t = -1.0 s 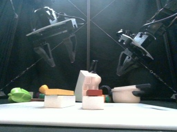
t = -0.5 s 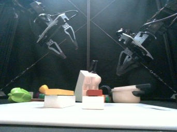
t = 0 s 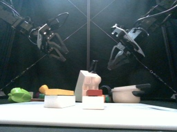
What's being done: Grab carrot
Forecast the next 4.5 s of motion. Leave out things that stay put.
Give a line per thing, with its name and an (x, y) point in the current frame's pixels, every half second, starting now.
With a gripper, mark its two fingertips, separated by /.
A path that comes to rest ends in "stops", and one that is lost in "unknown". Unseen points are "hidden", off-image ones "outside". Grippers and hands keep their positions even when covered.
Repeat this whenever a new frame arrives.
left gripper: (65, 61)/(67, 53) (65, 61)/(67, 57) (62, 59)/(64, 58) (56, 55)/(61, 56) (50, 51)/(58, 53) (52, 54)/(57, 55) (54, 57)/(56, 57) (55, 59)/(55, 58) (54, 60)/(55, 58) (54, 61)/(55, 59)
right gripper: (108, 69)/(110, 70) (105, 73)/(107, 74) (103, 76)/(105, 77) (101, 78)/(102, 79) (99, 81)/(100, 82) (97, 86)/(100, 87) (94, 91)/(100, 92) (94, 98)/(100, 98) (96, 100)/(99, 99) (97, 98)/(100, 97)

